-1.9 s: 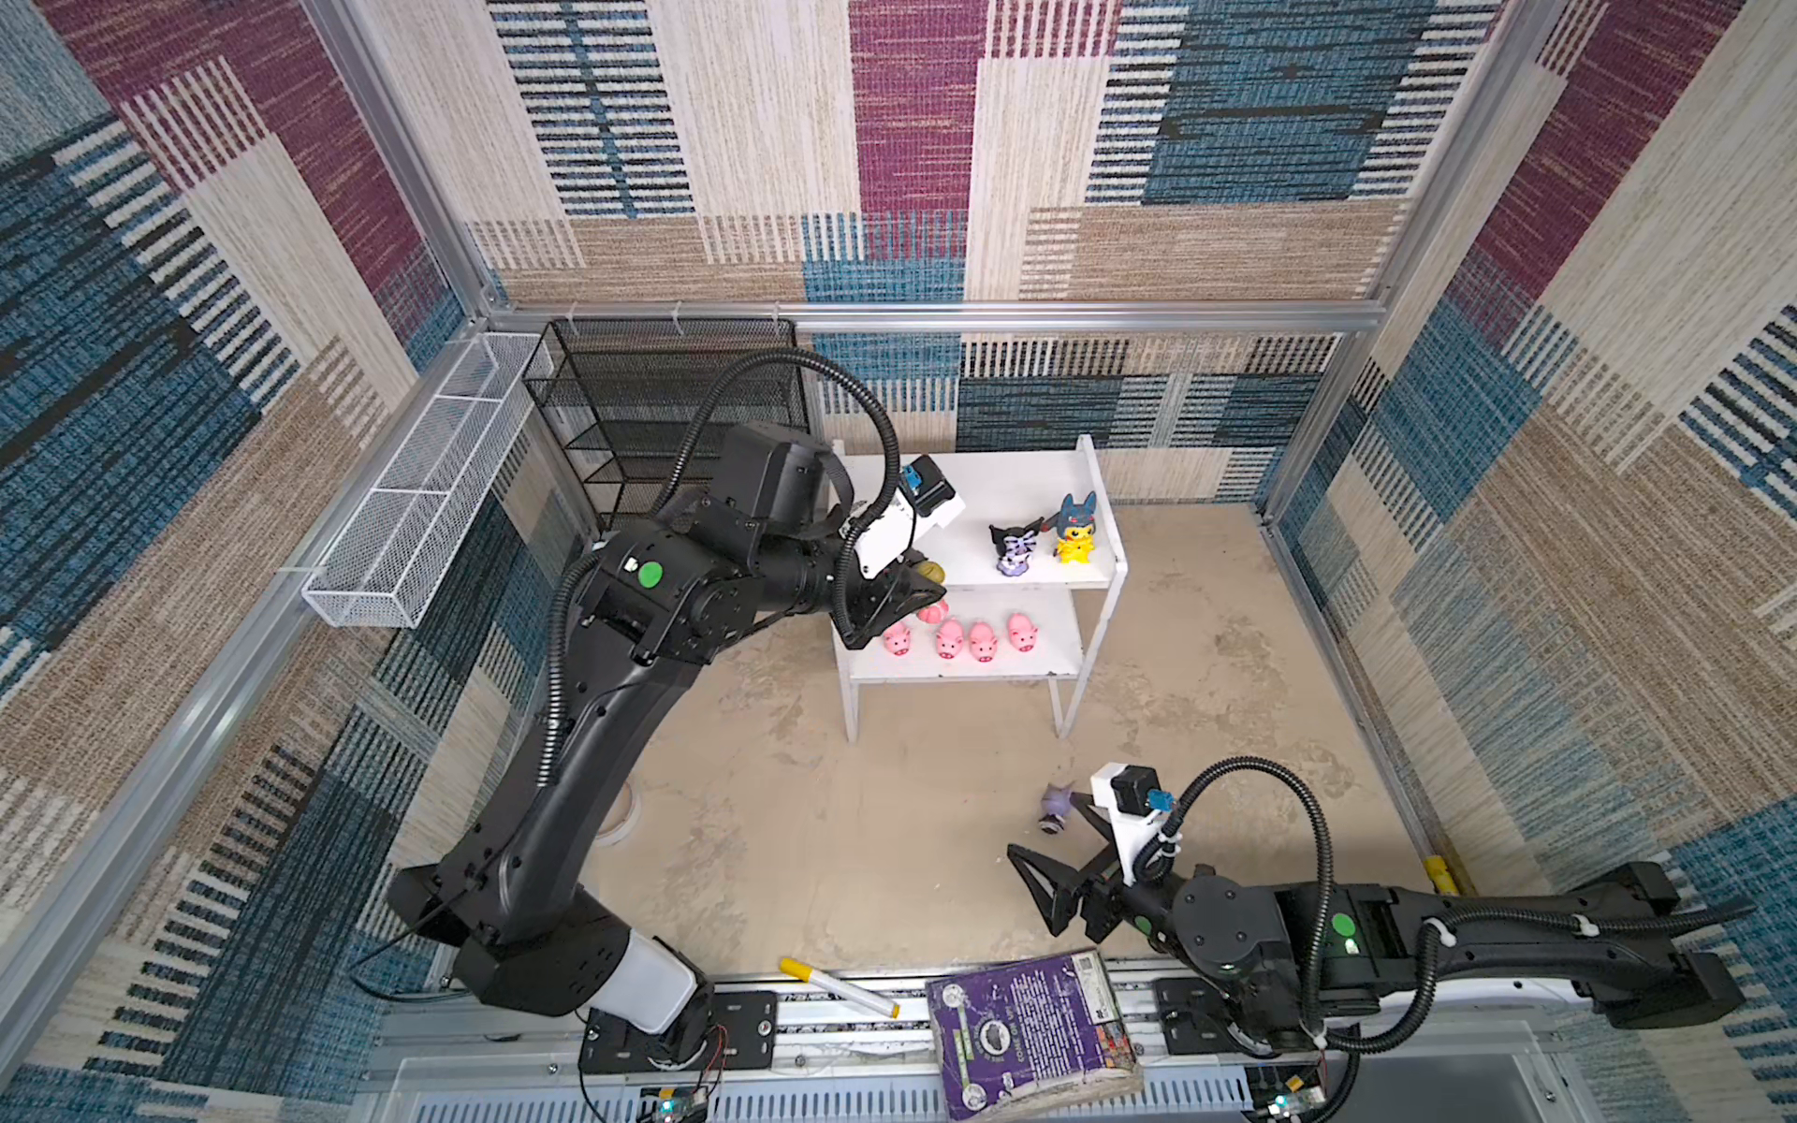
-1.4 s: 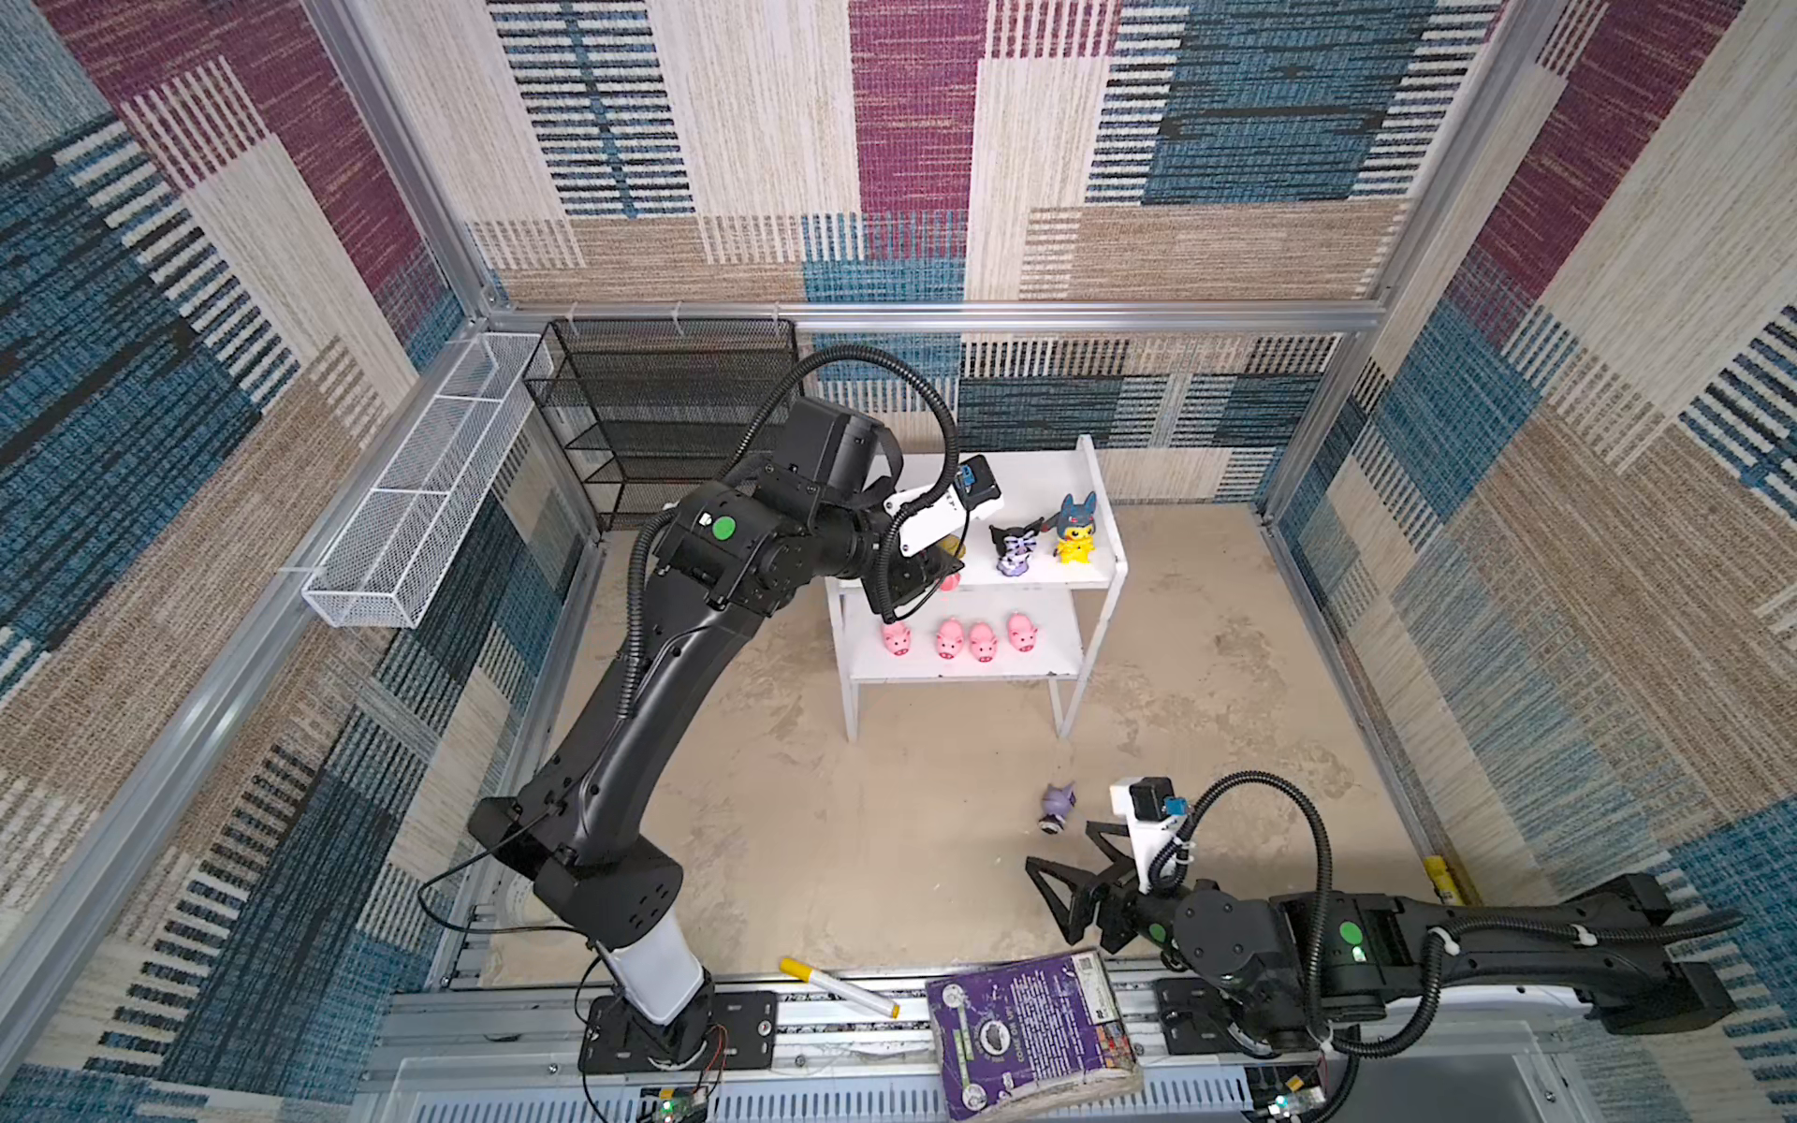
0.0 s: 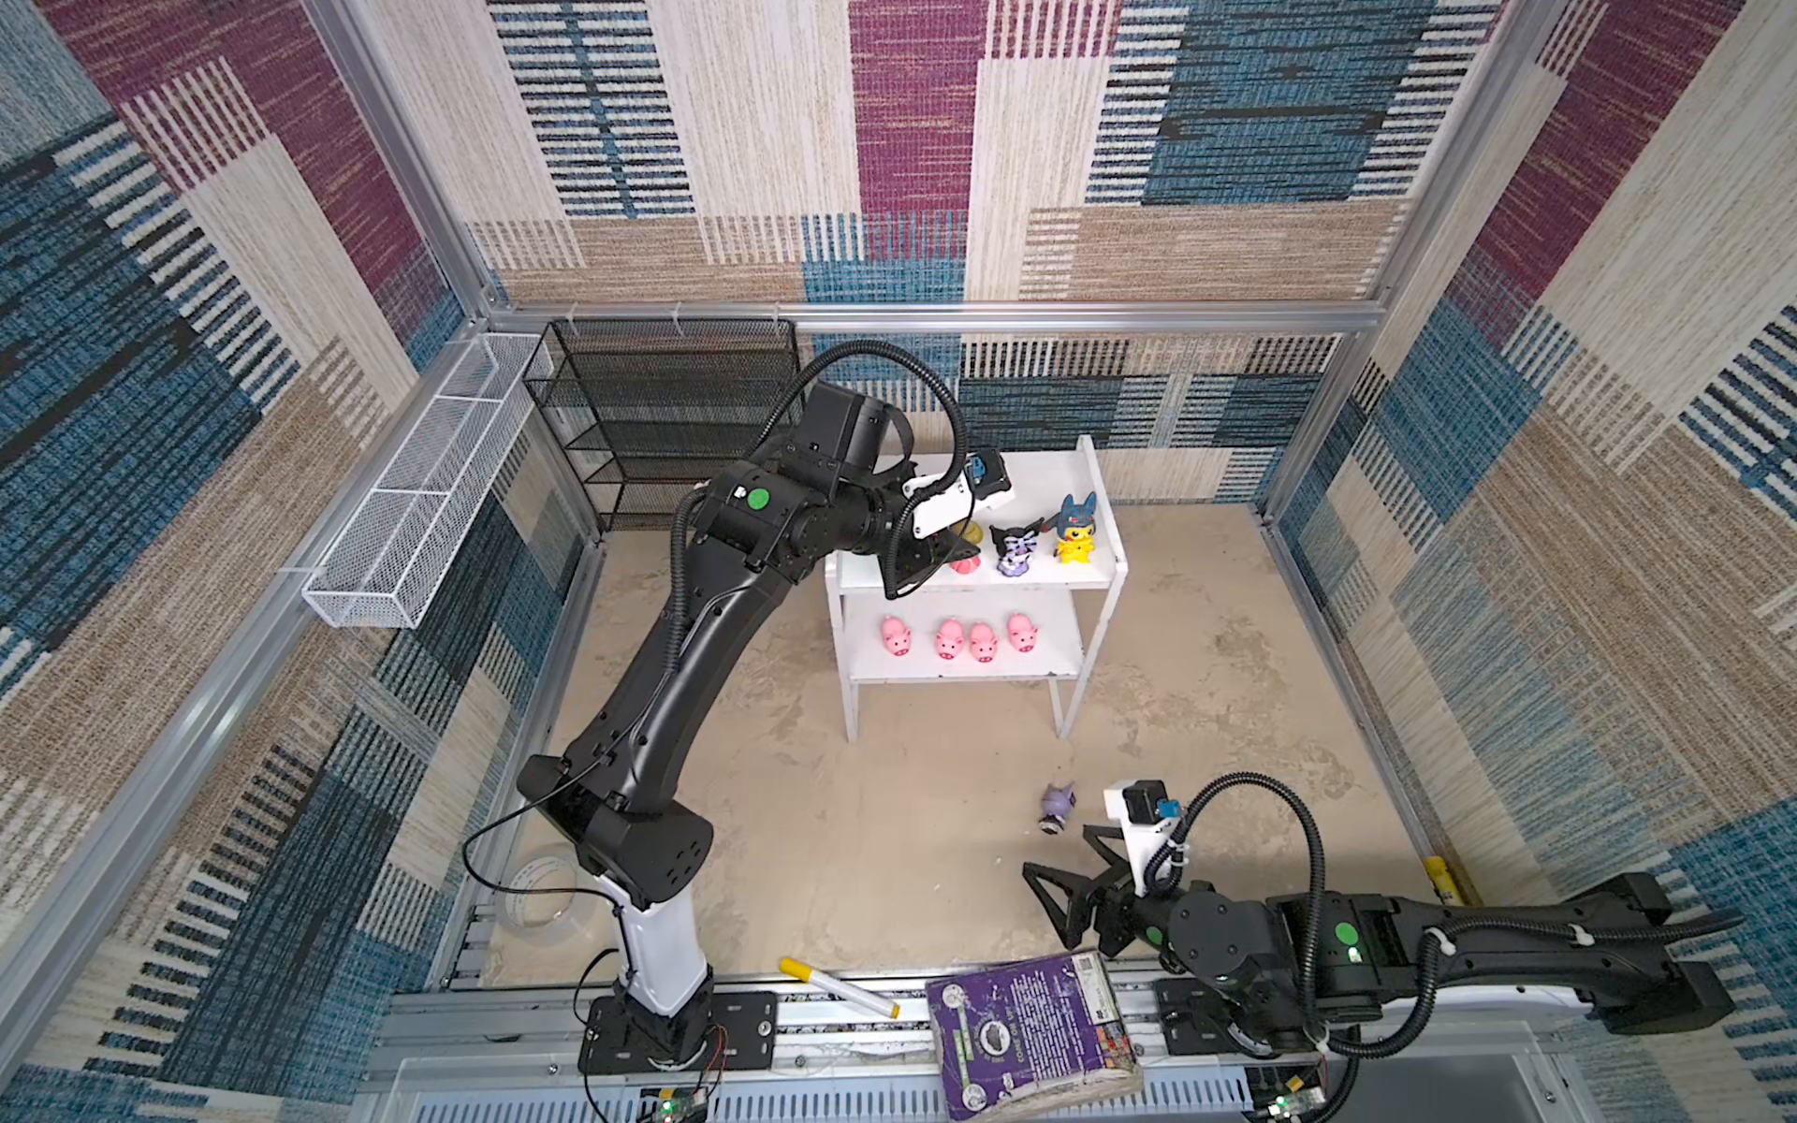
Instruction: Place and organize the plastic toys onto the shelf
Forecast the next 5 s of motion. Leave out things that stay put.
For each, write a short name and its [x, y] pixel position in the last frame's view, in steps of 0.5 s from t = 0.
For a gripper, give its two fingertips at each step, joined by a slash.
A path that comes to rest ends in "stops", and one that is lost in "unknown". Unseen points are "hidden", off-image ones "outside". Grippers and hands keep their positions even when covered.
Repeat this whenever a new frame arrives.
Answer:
small purple figurine: [1056, 809] [1056, 809] [1056, 809] [1056, 809] [1056, 809] hidden [1001, 810] [945, 822] [932, 802] [932, 774] [938, 766]
robot's left gripper: [967, 523]/[974, 552] [963, 508]/[979, 567] [920, 502]/[947, 579] [786, 549]/[862, 623] [761, 643]/[833, 720] [778, 655]/[845, 731] [783, 657]/[848, 735] [850, 718]/[879, 819] [859, 714]/[907, 773] [853, 760]/[907, 775] [896, 757]/[941, 745]
robot's right gripper: [1025, 870]/[1083, 834] [1023, 872]/[1082, 835] [1023, 845]/[1094, 843] [1039, 828]/[1101, 844] [1029, 821]/[1074, 827] [1031, 813]/[1056, 814] [991, 819]/[1006, 810] [951, 878]/[949, 856] [916, 845]/[925, 819] [931, 785]/[950, 767] [930, 785]/[950, 767]

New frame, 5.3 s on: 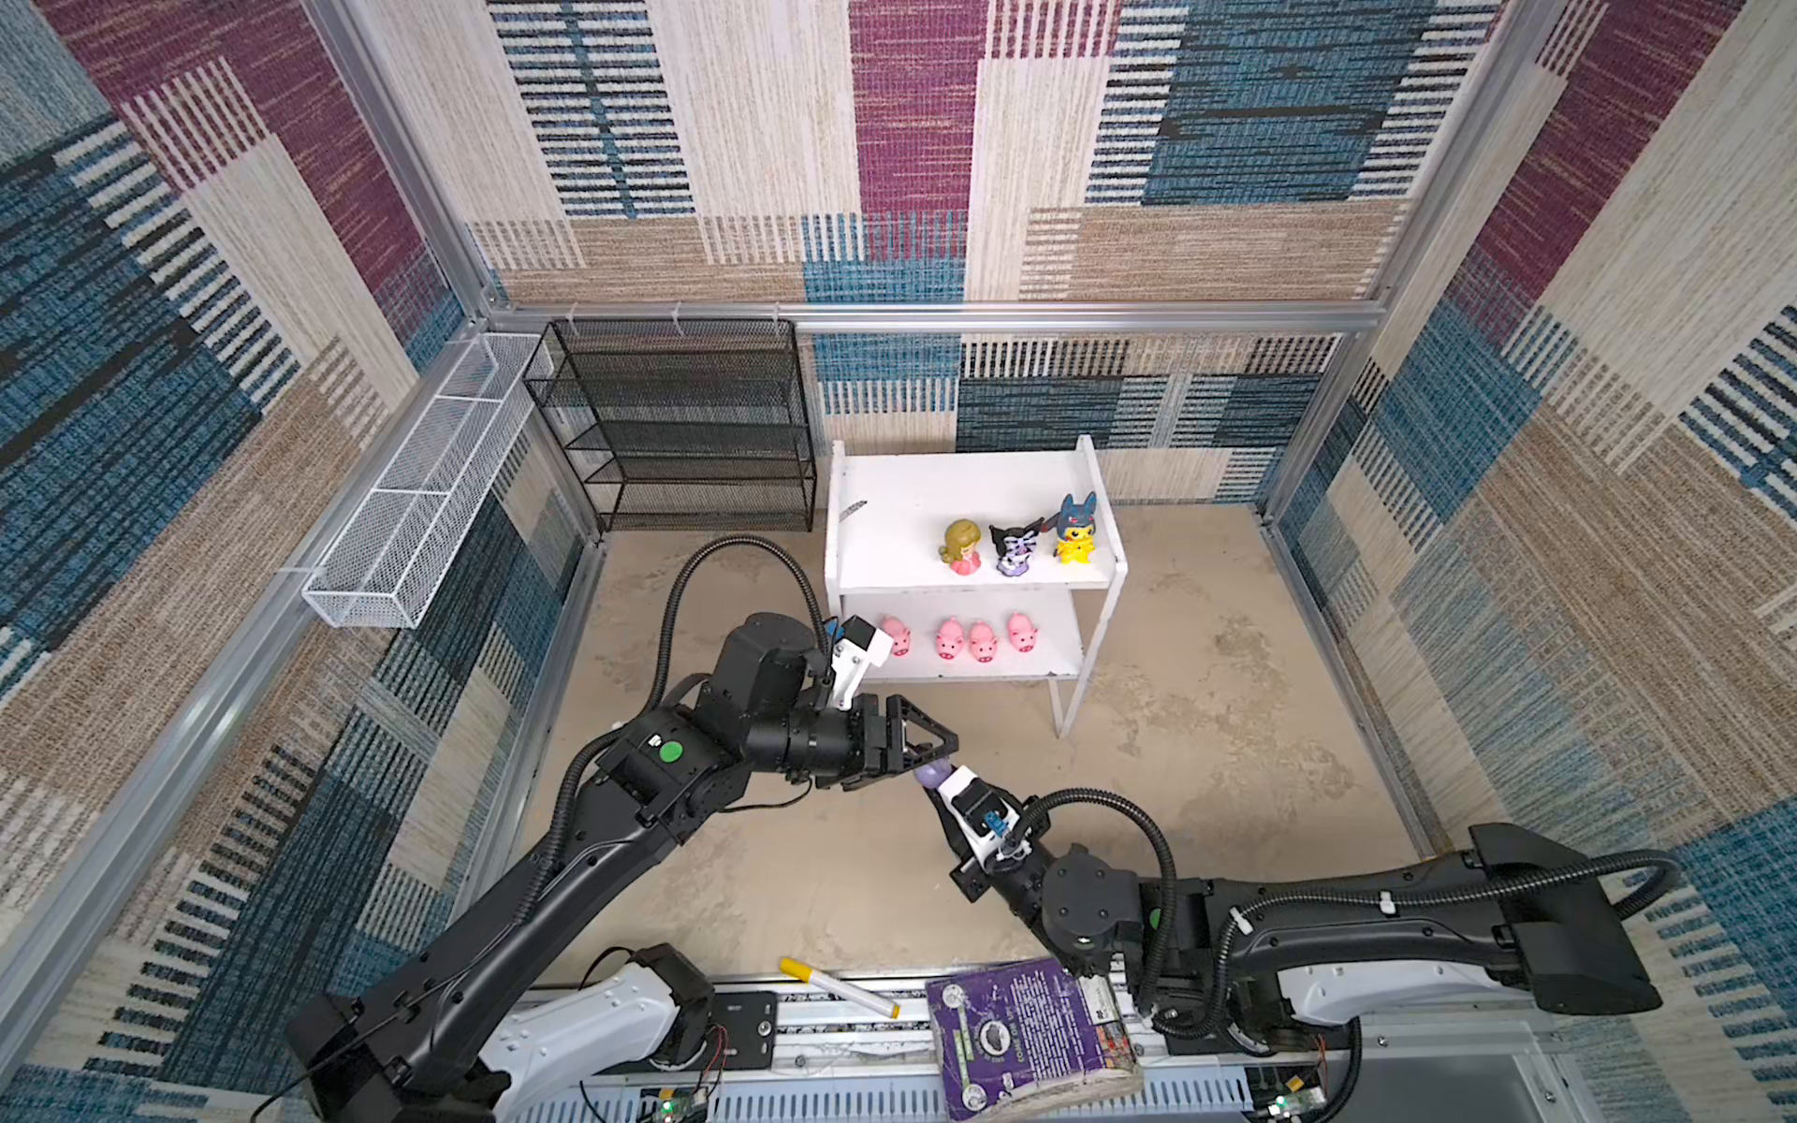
small purple figurine: [935, 769] [924, 764] [935, 789] [952, 806] [946, 823] [935, 825] [932, 828] [915, 806] [929, 768] [935, 751] [935, 748]
robot's left gripper: [921, 757]/[956, 744] [923, 764]/[952, 758] [928, 771]/[955, 771] [940, 778]/[960, 789] [936, 793]/[951, 810] [933, 800]/[947, 817] [930, 803]/[944, 821] [912, 792]/[949, 824] [902, 769]/[933, 781] [920, 754]/[957, 764] [944, 743]/[968, 749]
robot's right gripper: [927, 786]/[947, 768] [927, 784]/[946, 767] [912, 804]/[960, 757] [947, 853]/[980, 781] [921, 872]/[939, 804] [906, 847]/[917, 809] [910, 856]/[918, 824] [911, 829]/[919, 807] [915, 787]/[927, 768] [920, 775]/[934, 758] [921, 773]/[935, 755]

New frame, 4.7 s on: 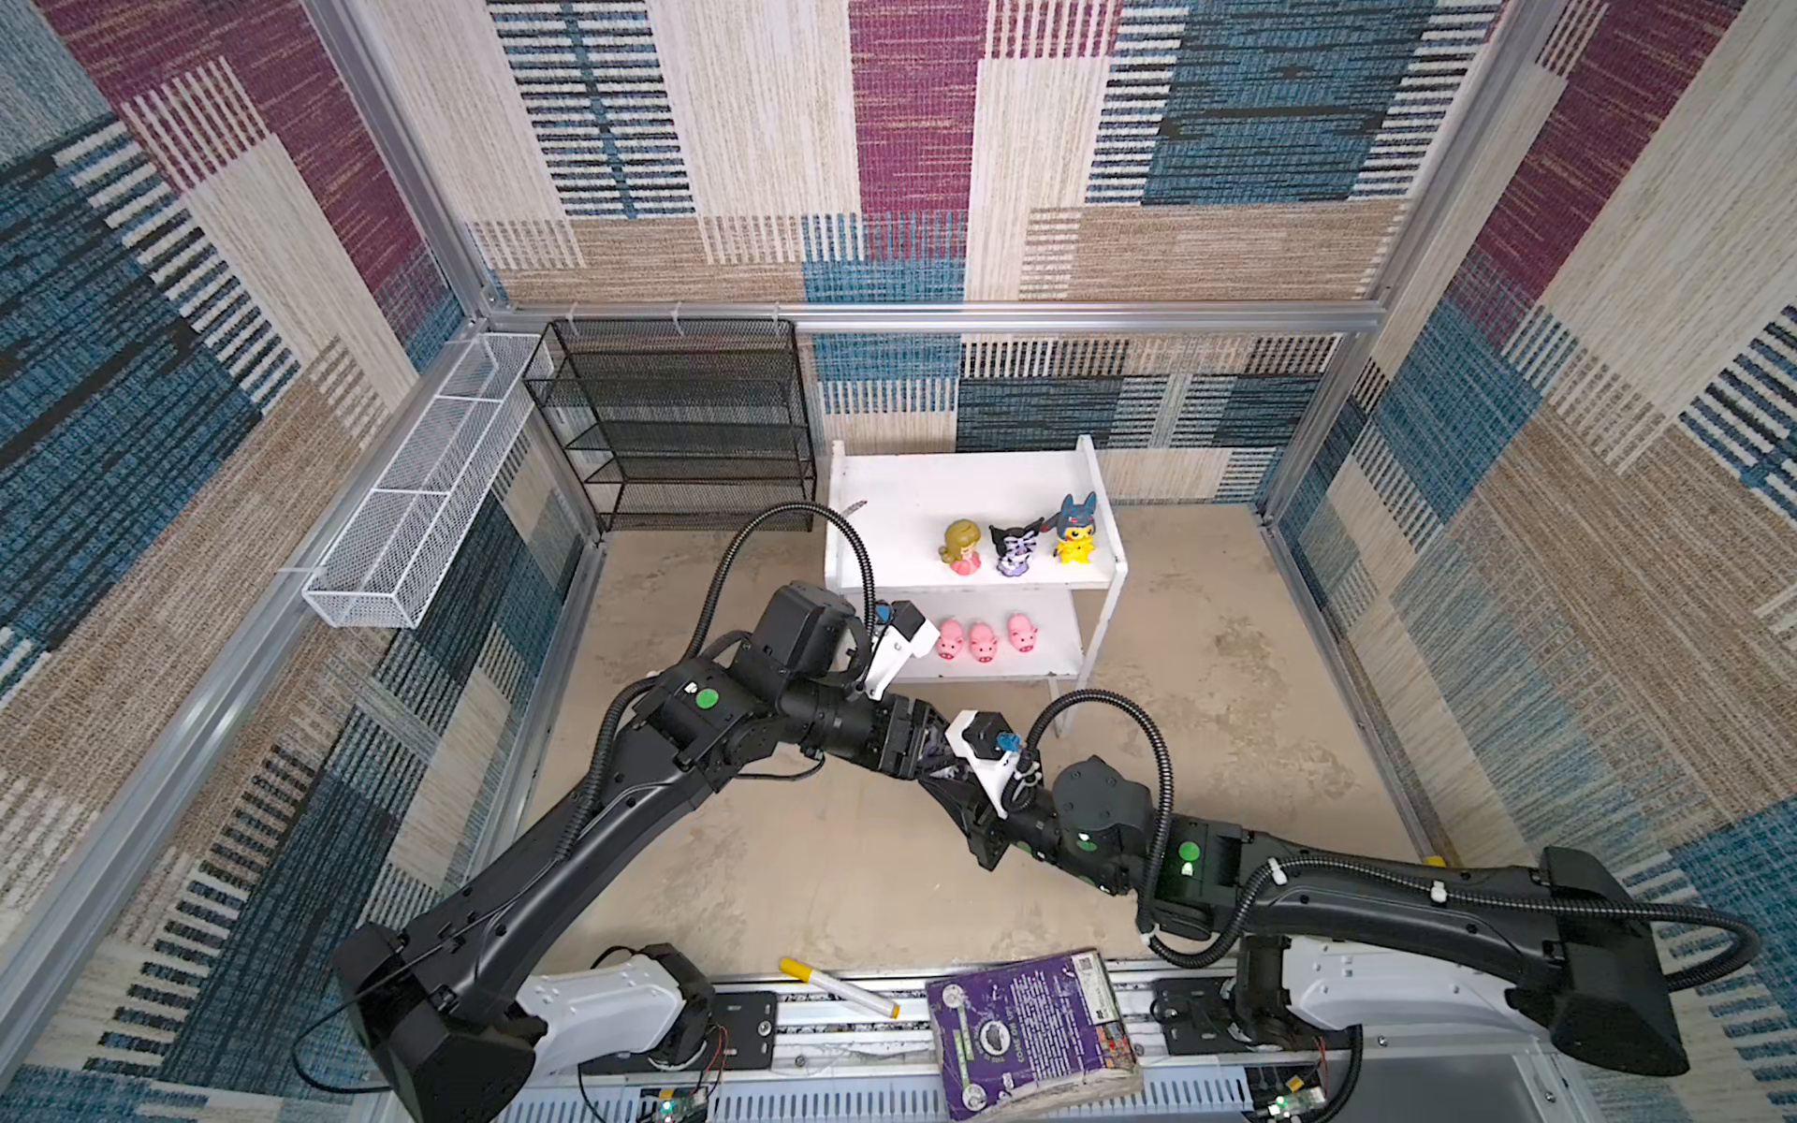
small purple figurine: [935, 750] [935, 747] [935, 745] [935, 743] [935, 741] [935, 741] [933, 739] [925, 720] [896, 674] [879, 652] [879, 653]
robot's left gripper: [933, 743]/[969, 753] [946, 742]/[968, 747] [944, 741]/[972, 747] [939, 743]/[962, 747] [933, 749]/[961, 754] [937, 745]/[966, 750] [942, 747]/[961, 749] [932, 725]/[951, 732] [872, 663]/[892, 682] [860, 611]/[878, 636] [876, 574]/[890, 603]
robot's right gripper: [919, 777]/[933, 759] [923, 771]/[937, 753] [928, 763]/[943, 746] [927, 761]/[943, 745] [934, 754]/[951, 739] [935, 755]/[952, 740] [931, 756]/[948, 741] [907, 772]/[963, 720] [955, 807]/[1011, 737] [970, 823]/[1022, 748] [989, 799]/[1048, 734]

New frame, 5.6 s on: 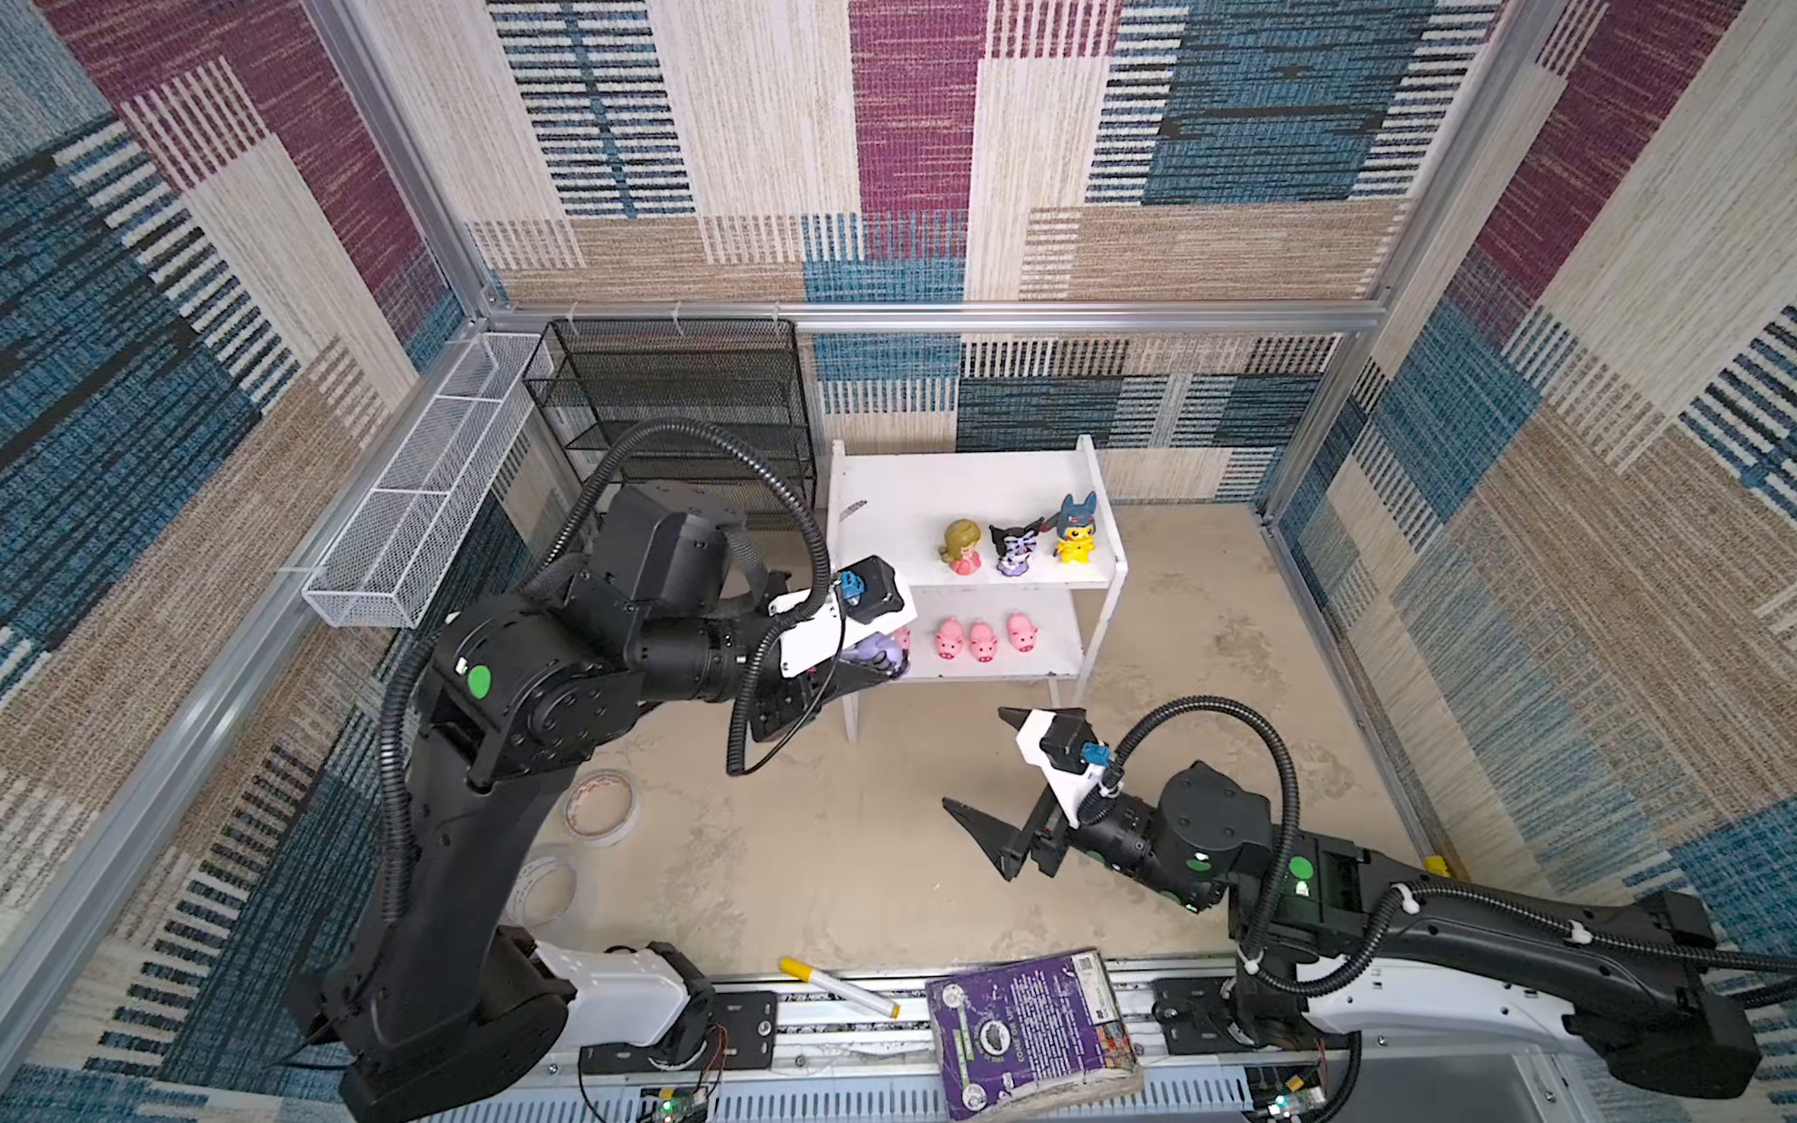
small purple figurine: [879, 654] [916, 759] [919, 774] [925, 788] [945, 780] [965, 772] [984, 761] [963, 695] [923, 604] [904, 562] [894, 548]
robot's left gripper: [872, 642]/[882, 677] [913, 749]/[916, 785] [922, 775]/[924, 812] [923, 772]/[926, 816] [949, 768]/[954, 820] [975, 760]/[978, 798] [989, 755]/[991, 776] [977, 699]/[983, 726] [915, 584]/[926, 604] [891, 533]/[904, 550] [884, 521]/[896, 537]
robot's right gripper: [946, 802]/[999, 716] [895, 839]/[913, 730] [889, 832]/[892, 785] [892, 826]/[894, 801] [912, 828]/[913, 803] [921, 818]/[923, 794] [924, 799]/[927, 775] [942, 825]/[968, 720] [997, 810]/[1035, 721] [991, 797]/[1037, 716] [985, 782]/[1038, 707]

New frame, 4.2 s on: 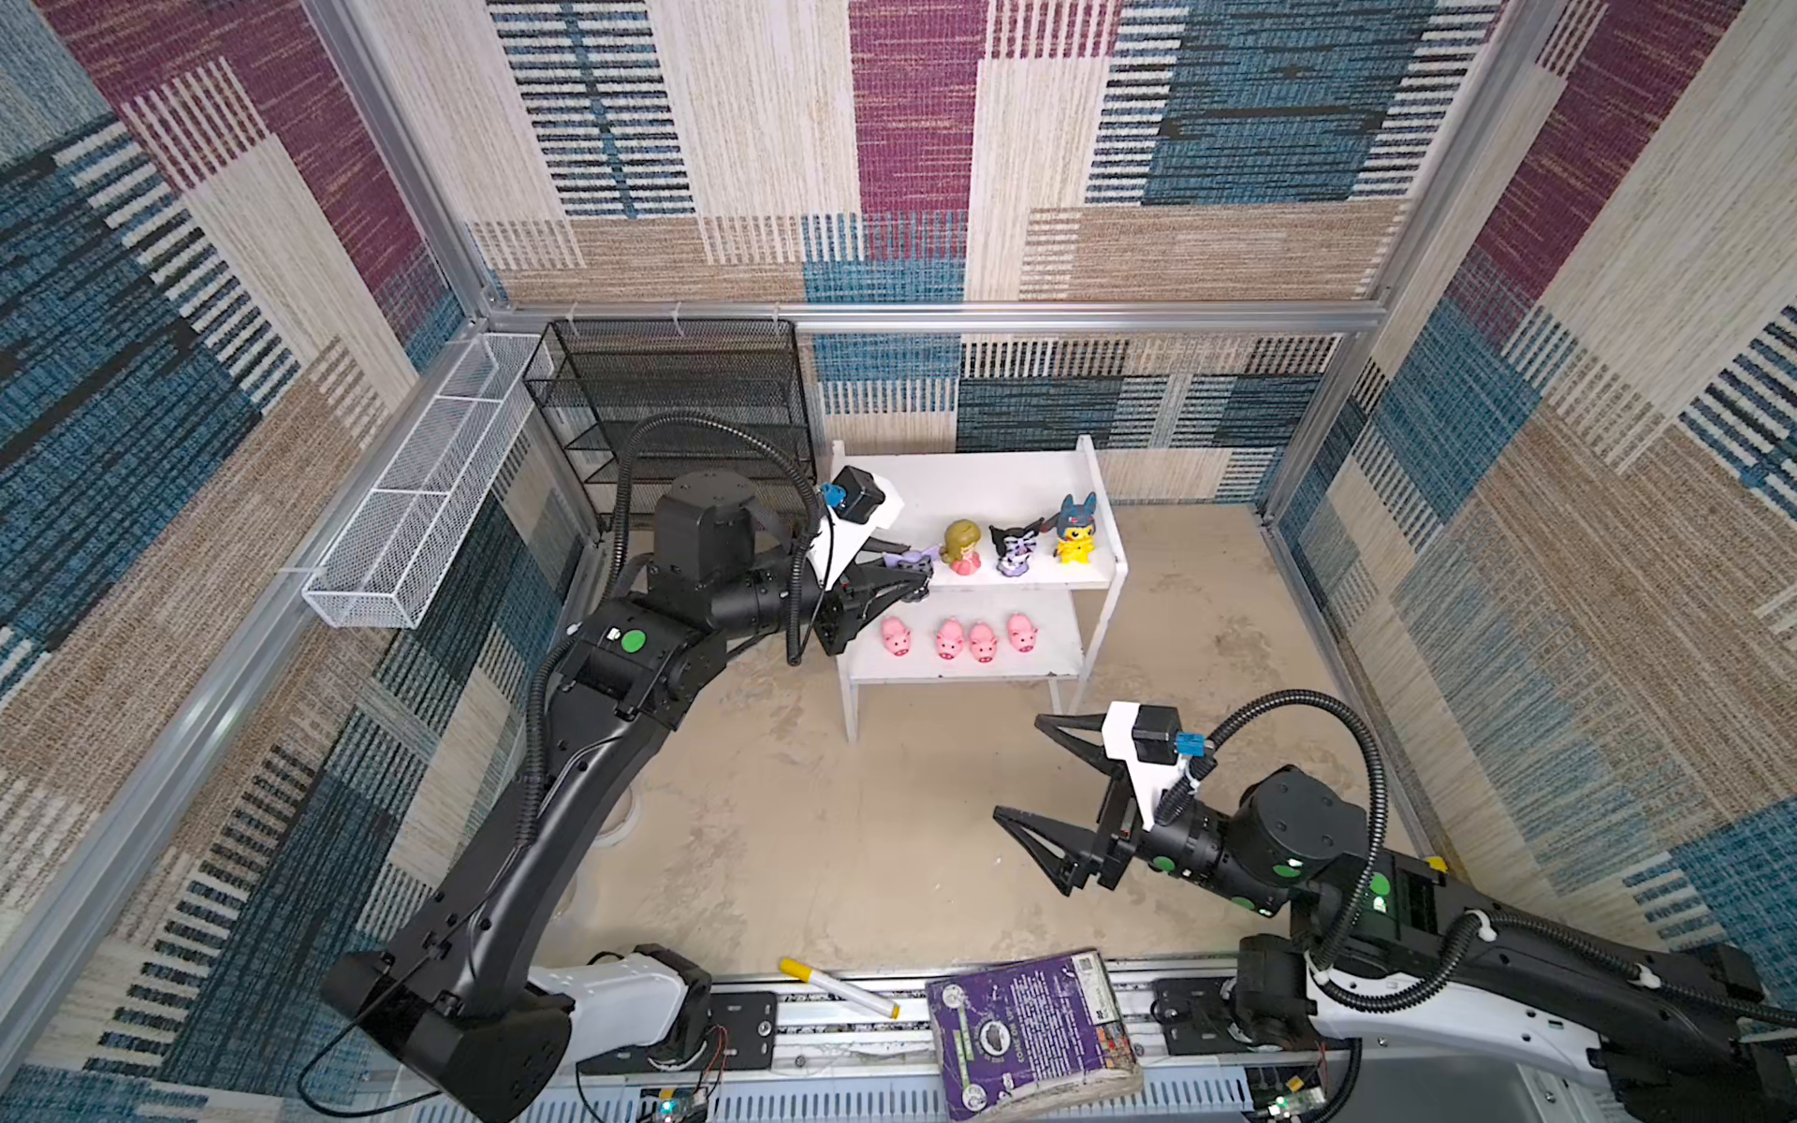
small purple figurine: [910, 570] [900, 556] [890, 543] [887, 540] [887, 542] stops
robot's left gripper: [908, 558]/[920, 577] [878, 522]/[891, 538] [886, 528]/[897, 544] [886, 530]/[897, 547] [886, 531]/[898, 549] [891, 532]/[903, 551] [897, 530]/[907, 548] [897, 530]/[908, 548] [895, 525]/[911, 552] [892, 521]/[912, 554] [884, 512]/[915, 561]

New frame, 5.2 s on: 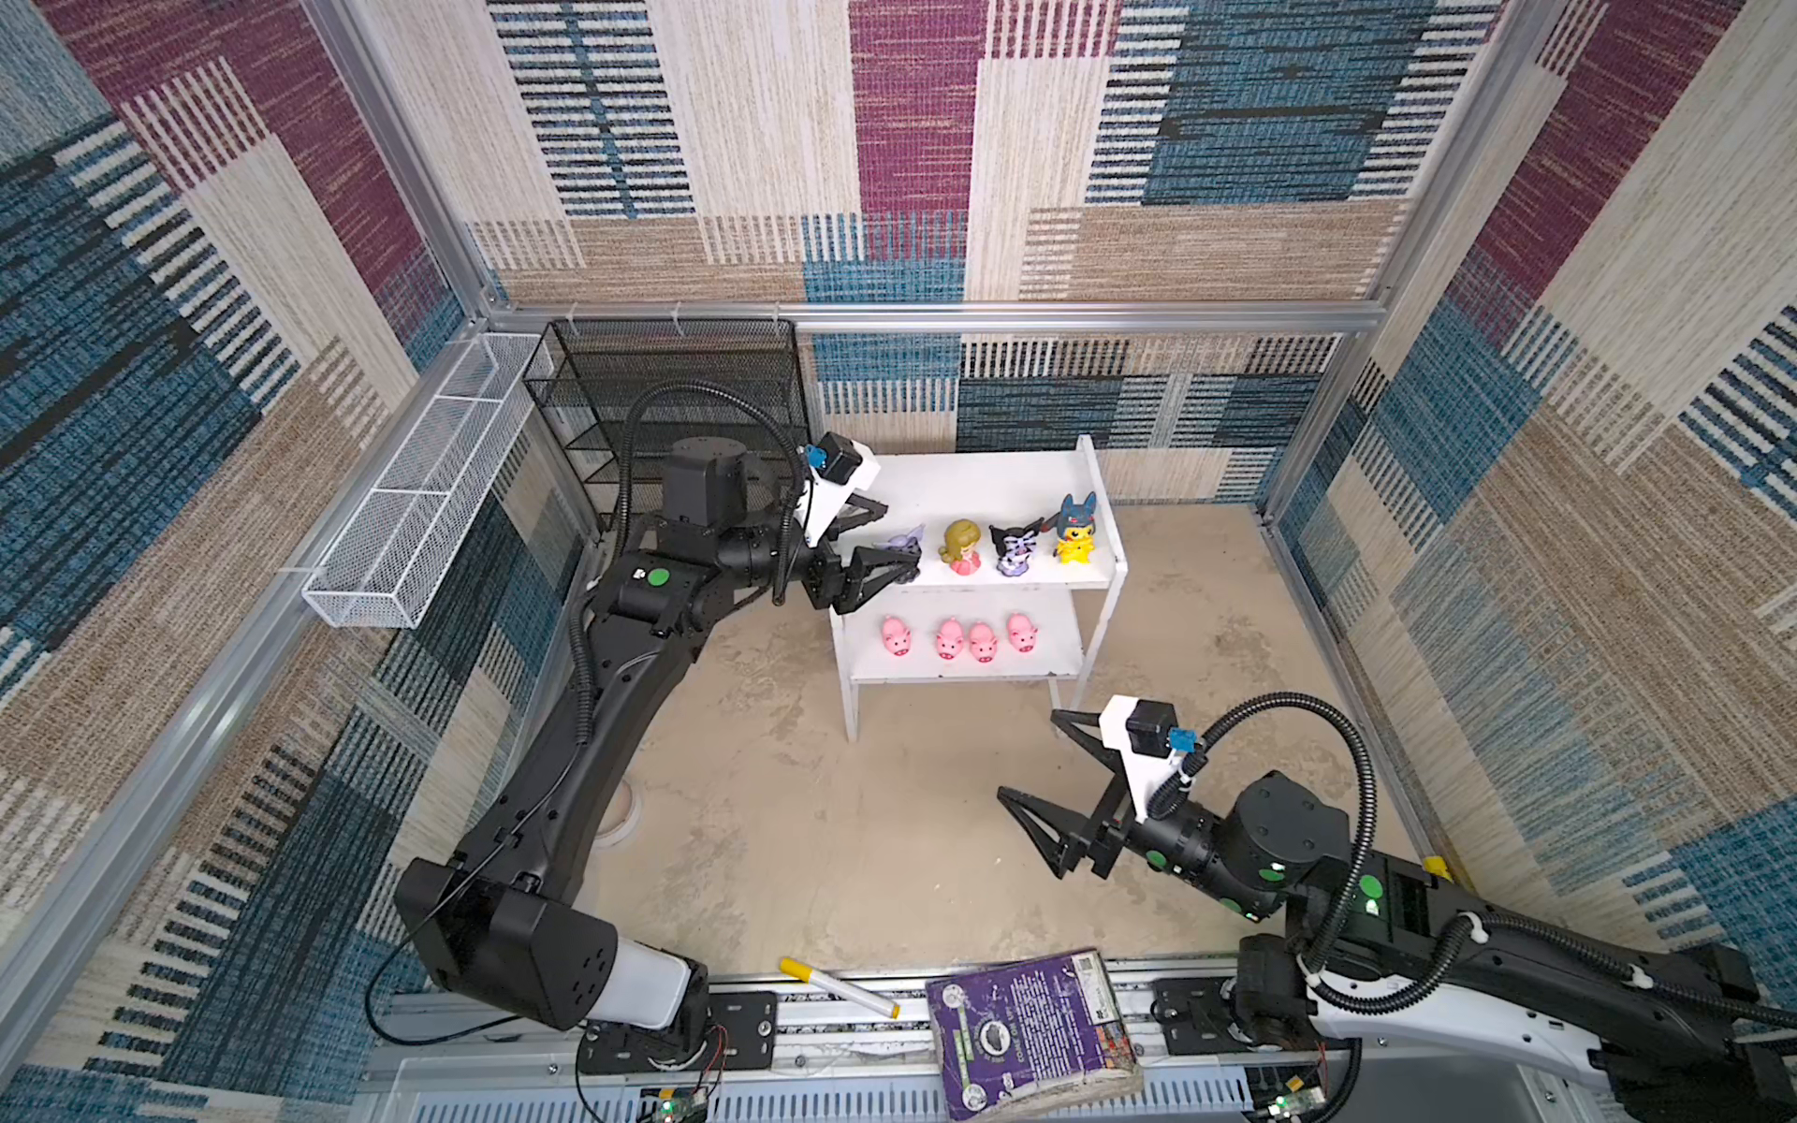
robot's left gripper: [884, 512]/[915, 561] [881, 508]/[916, 565] [880, 513]/[915, 568] [879, 507]/[915, 562] [883, 507]/[916, 558] [887, 514]/[912, 553] [879, 504]/[913, 558] [852, 485]/[897, 529] [879, 535]/[922, 556] stops

